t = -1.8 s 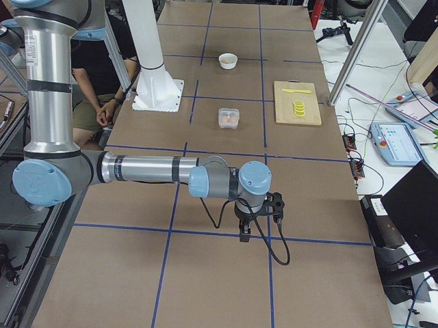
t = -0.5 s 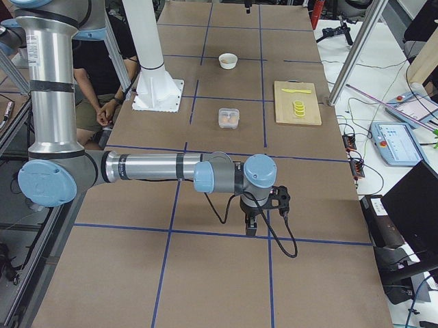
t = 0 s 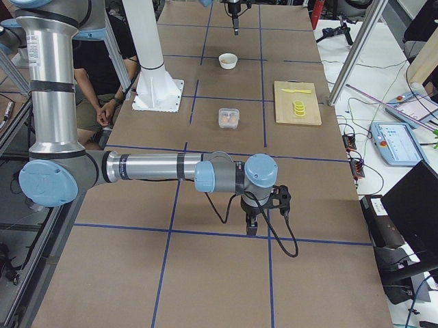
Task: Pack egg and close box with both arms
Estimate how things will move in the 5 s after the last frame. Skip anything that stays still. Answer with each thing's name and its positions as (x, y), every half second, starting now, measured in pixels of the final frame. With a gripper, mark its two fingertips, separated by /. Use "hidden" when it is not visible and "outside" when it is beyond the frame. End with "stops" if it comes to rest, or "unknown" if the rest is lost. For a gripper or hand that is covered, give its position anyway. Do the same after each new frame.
brown egg: (226, 61) (226, 61) (226, 61) (226, 61) (225, 61) (225, 61) (224, 62) (223, 62) (226, 61) (231, 60) (236, 59)
robot's left gripper: (235, 31)/(236, 36) (230, 47)/(232, 53) (229, 52)/(231, 58) (227, 55)/(229, 61) (225, 58)/(226, 65) (224, 60)/(225, 66) (222, 61)/(223, 68) (221, 62)/(222, 68) (221, 62)/(223, 67) (230, 53)/(232, 57) (237, 53)/(239, 56)

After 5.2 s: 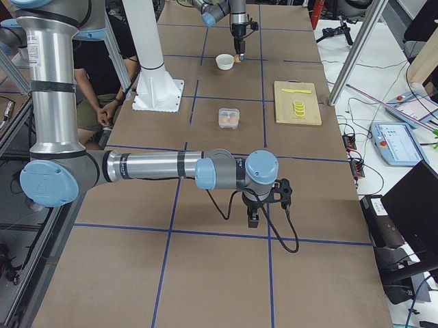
brown egg: (237, 59) (234, 85) (230, 100) (226, 108) (226, 112) stops
robot's left gripper: (238, 59)/(240, 62) (235, 86)/(238, 87) (232, 105)/(234, 106) (229, 109)/(230, 110) (231, 105)/(234, 106) (240, 95)/(244, 97) (244, 72)/(247, 74) (257, 40)/(260, 44) (263, 31)/(266, 35) stops
robot's right gripper: (251, 198)/(251, 222) (251, 197)/(251, 222) (250, 198)/(251, 222) (250, 199)/(250, 223) (250, 199)/(250, 223) (254, 187)/(254, 210) (255, 161)/(253, 180) (241, 144)/(241, 149) (228, 128)/(228, 128) (230, 102)/(230, 103) (237, 86)/(237, 94)

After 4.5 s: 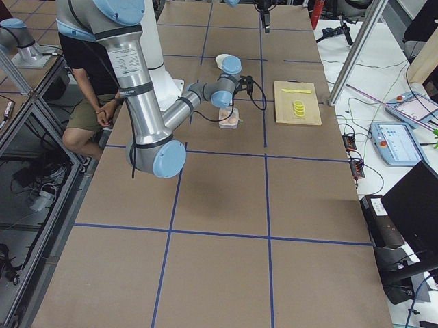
robot's left gripper: (264, 29)/(267, 34) (263, 29)/(265, 34) (267, 15)/(267, 22) outside/(267, 4) outside outside outside outside outside stops
robot's right gripper: (230, 103)/(230, 103) (237, 86)/(237, 94) (255, 97)/(255, 111) (259, 128)/(263, 143) (259, 168)/(264, 188) (255, 194)/(260, 217) (252, 201)/(256, 225) (248, 217)/(250, 242) (250, 216)/(251, 241) stops

